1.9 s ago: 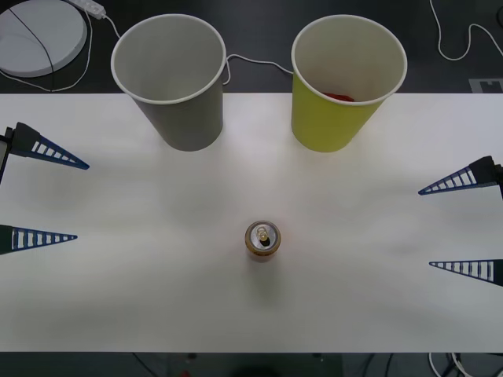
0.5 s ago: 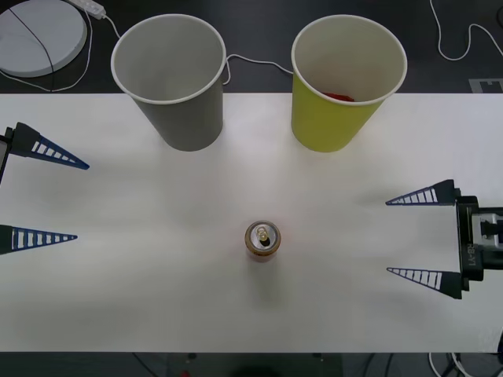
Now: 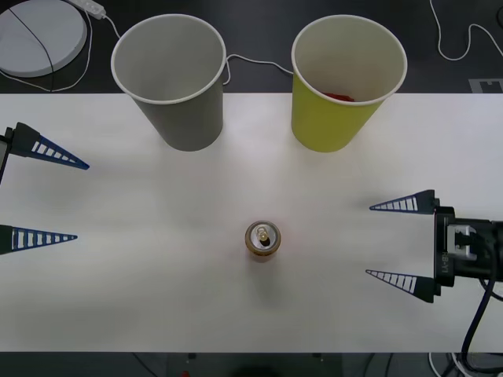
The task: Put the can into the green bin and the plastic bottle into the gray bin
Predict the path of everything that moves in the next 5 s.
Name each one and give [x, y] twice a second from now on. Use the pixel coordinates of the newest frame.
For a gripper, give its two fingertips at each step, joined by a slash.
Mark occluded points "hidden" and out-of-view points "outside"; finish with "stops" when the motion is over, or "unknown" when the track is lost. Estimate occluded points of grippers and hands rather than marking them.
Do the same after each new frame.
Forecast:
red and gold soda can: [263, 240] [263, 240] [263, 240] [263, 240] [263, 240] [263, 240] [263, 240] [263, 237] [277, 230] [299, 219] [323, 205]
robot's right gripper: [368, 270]/[370, 212] [345, 273]/[351, 218] [322, 279]/[329, 225] [292, 275]/[303, 224] [267, 273]/[280, 223] [246, 269]/[260, 220] [240, 262]/[253, 220] [245, 245]/[249, 233] [261, 238]/[264, 226] [281, 222]/[285, 211] [307, 209]/[311, 199]

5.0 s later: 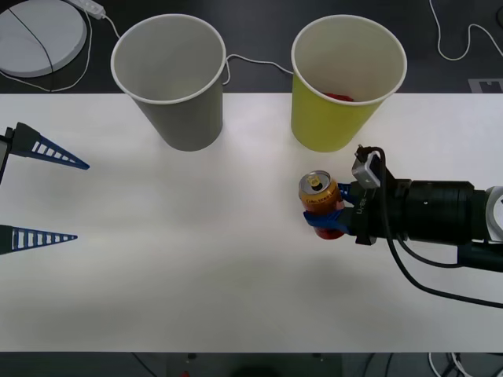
red and gold soda can: [323, 205] [387, 184] [459, 156] [478, 89] [450, 40] [411, 21] [379, 21] [327, 85] hidden hidden hidden
robot's right gripper: [307, 209]/[311, 199] [370, 188]/[376, 179] [435, 160]/[442, 152] [454, 88]/[462, 80] [421, 49]/[430, 41] [383, 33]/[393, 26] [358, 32]/[366, 23] [345, 48]/[375, 9] [369, 41]/outside [407, 63]/[416, 11] [431, 112]/[432, 50]

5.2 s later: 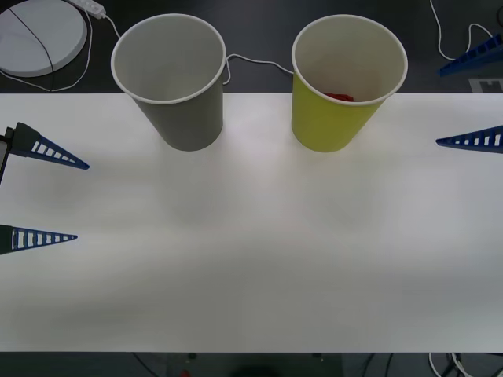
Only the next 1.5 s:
robot's right gripper: [439, 136]/[439, 72] [443, 207]/[435, 142] [439, 227]/[434, 163] [436, 243]/[433, 178]

